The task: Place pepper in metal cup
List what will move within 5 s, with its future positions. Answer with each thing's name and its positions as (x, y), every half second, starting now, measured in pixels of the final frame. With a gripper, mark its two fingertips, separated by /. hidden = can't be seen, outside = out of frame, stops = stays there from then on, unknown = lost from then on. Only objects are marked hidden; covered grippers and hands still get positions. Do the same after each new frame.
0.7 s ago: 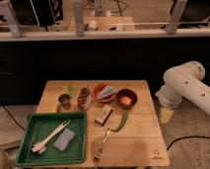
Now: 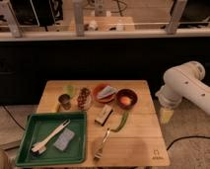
robot's right gripper: (163, 123)/(157, 99) (163, 123)/(157, 99) (163, 123)/(157, 99) (163, 123)/(157, 99) (163, 124)/(157, 100) (154, 125)/(146, 102) (149, 126)/(140, 103) (147, 125)/(136, 103) (142, 124)/(130, 103) (141, 123)/(128, 103) (139, 123)/(126, 103)

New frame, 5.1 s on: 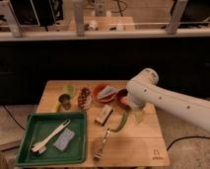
robot's right gripper: (139, 122)/(126, 103) (139, 122)/(126, 103) (138, 122)/(125, 103) (138, 122)/(124, 104) (138, 123)/(125, 104) (139, 122)/(125, 104) (137, 129)/(121, 112) (135, 134)/(117, 120) (135, 134)/(116, 121) (136, 135)/(117, 121) (137, 136)/(118, 123)

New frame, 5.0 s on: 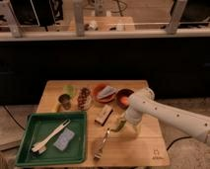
green chili pepper: (121, 124) (121, 123) (121, 121) (121, 120) (121, 119) (121, 117) (121, 116) (121, 115) (121, 113) (121, 112) (121, 110)
robot's right gripper: (137, 136)/(118, 123) (137, 136)/(119, 123) (136, 135)/(119, 123) (136, 135)/(120, 123) (135, 134)/(122, 125) (134, 133)/(122, 124) (131, 128)/(128, 126) (131, 125)/(129, 124) (129, 119)/(127, 118) (124, 116)/(123, 114) (124, 113)/(122, 112)

